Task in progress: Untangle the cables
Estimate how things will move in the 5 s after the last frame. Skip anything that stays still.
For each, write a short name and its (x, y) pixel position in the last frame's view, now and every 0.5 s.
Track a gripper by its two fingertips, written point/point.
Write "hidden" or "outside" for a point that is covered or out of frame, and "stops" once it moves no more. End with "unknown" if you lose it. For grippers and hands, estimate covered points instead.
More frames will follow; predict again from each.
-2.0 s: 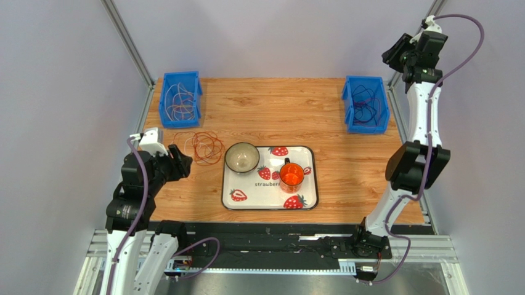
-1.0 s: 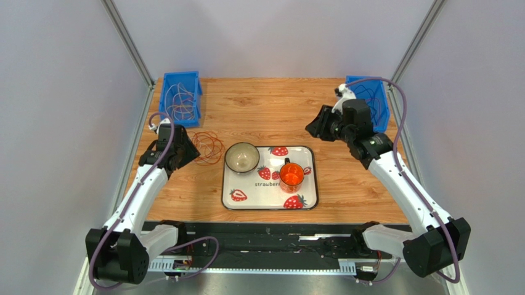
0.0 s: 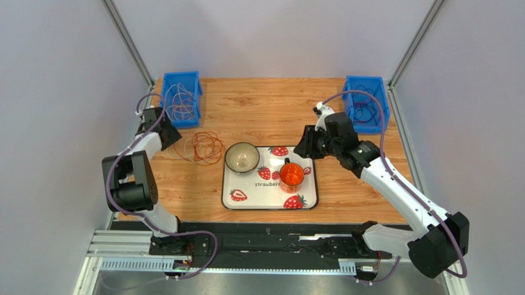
red cable: (204, 147) (204, 147) (203, 146) (203, 135) (209, 133) (212, 129) (215, 126) (215, 125) (215, 125) (224, 110) (230, 99)
robot's left gripper: (169, 144)/(177, 138) (174, 141)/(177, 139) (177, 136)/(177, 136) (180, 104)/(180, 104) (196, 100)/(196, 100) (207, 90)/(207, 90) (207, 91)/(207, 91) (208, 92)/(208, 92) (208, 97)/(208, 97) (204, 123)/(209, 124) (211, 140)/(215, 139)
robot's right gripper: (294, 151)/(300, 151) (293, 152)/(299, 151) (295, 153)/(301, 153) (302, 144)/(308, 143) (293, 129)/(300, 127) (268, 118)/(273, 112) (242, 106)/(245, 98) (229, 106)/(231, 100) (228, 98)/(228, 98) (231, 50)/(231, 50) (242, 22)/(242, 22)

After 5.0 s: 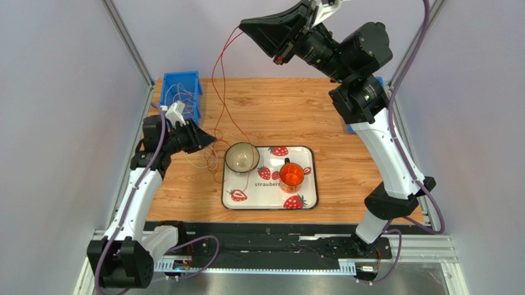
red cable: (230, 99) (273, 80) (294, 75) (291, 76) (294, 81) (295, 88) (297, 87) (294, 91) (297, 88) (347, 80) (364, 78)
white cable: (203, 157) (209, 161) (212, 164) (214, 164) (215, 164) (216, 164) (216, 164) (216, 166) (207, 162) (183, 166) (181, 164)
robot's left gripper: (211, 140)/(215, 139) (213, 140)/(217, 138) (214, 143)/(216, 143) (206, 149)/(216, 146) (204, 155)/(212, 147) (212, 166)/(217, 156) (212, 156)/(214, 146) (219, 158)/(221, 151) (209, 146)/(209, 146) (182, 152)/(182, 152) (186, 155)/(189, 148)
robot's right gripper: (242, 22)/(242, 22) outside outside outside outside outside outside outside outside outside outside

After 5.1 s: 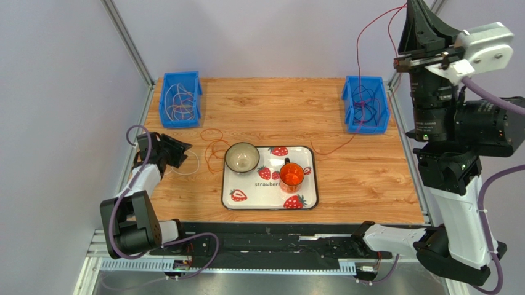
red cable: (366, 78) (370, 79) (374, 79) (375, 76) (377, 70) (383, 58) (378, 74) (379, 65) (381, 70) (380, 71) (374, 72)
robot's left gripper: (186, 155)/(190, 145) (184, 148)/(190, 138) (186, 158)/(196, 151) (188, 160)/(198, 156) stops
robot's right gripper: outside outside outside outside outside outside outside outside outside outside (419, 4)/(419, 4)

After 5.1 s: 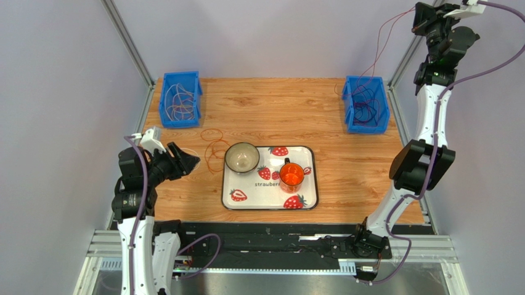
red cable: (373, 73) (379, 74) (377, 82) (372, 94) (367, 105) (365, 109) stops
robot's left gripper: (189, 161)/(199, 158) (190, 161)/(199, 158) (190, 161)/(199, 158) (190, 161)/(199, 158) (190, 161)/(199, 158) (190, 161)/(199, 158) (190, 161)/(199, 158) (190, 161)/(199, 158) (184, 161)/(194, 156) (175, 163)/(184, 157) (173, 155)/(180, 146)
robot's right gripper: (421, 3)/(421, 3) (444, 1)/(444, 1) (418, 27)/(418, 27) (391, 65)/(391, 65) (385, 78)/(385, 78) (371, 97)/(371, 97) (366, 93)/(375, 98) (367, 72)/(382, 79) (334, 95)/(349, 99) (312, 126)/(328, 128) (306, 152)/(321, 153)

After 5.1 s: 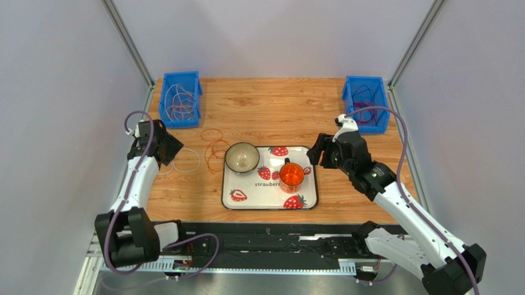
white cable: (182, 162) (182, 162) (182, 162) (180, 159) (176, 145) (173, 124) (177, 102) (178, 92) (178, 89) (179, 97) (181, 103)
robot's left gripper: (173, 156)/(181, 146) (180, 154)/(186, 144) (183, 154)/(187, 145) (186, 149)/(186, 149) (176, 124)/(176, 124) (176, 108)/(176, 108) (181, 84)/(181, 84) (184, 71)/(184, 71) (185, 66)/(185, 66) (184, 81)/(184, 81) (178, 94)/(185, 89)
robot's right gripper: (308, 153)/(322, 154) (314, 157)/(329, 158) (314, 160)/(329, 161) (314, 161)/(329, 161) (314, 161)/(328, 161) (313, 162)/(327, 162) (312, 167)/(326, 166) (310, 171)/(324, 169) stops

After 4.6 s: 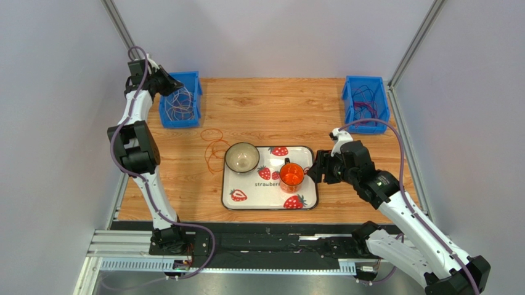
robot's left gripper: (183, 85)/(183, 85) (175, 95)/(184, 88) (179, 101)/(190, 96) (196, 132)/(206, 129) (207, 141)/(214, 139) (211, 141)/(218, 139) (213, 141)/(218, 141) (215, 143)/(215, 143) (211, 136)/(211, 136) (199, 107)/(202, 107) (206, 142)/(213, 141)
robot's right gripper: (307, 173)/(321, 172) (308, 173)/(320, 172) (302, 177)/(315, 175) (295, 193)/(307, 189) (283, 216)/(295, 208) (282, 216)/(295, 208) (282, 216)/(295, 208) (282, 216)/(295, 208) (281, 212)/(294, 204) stops

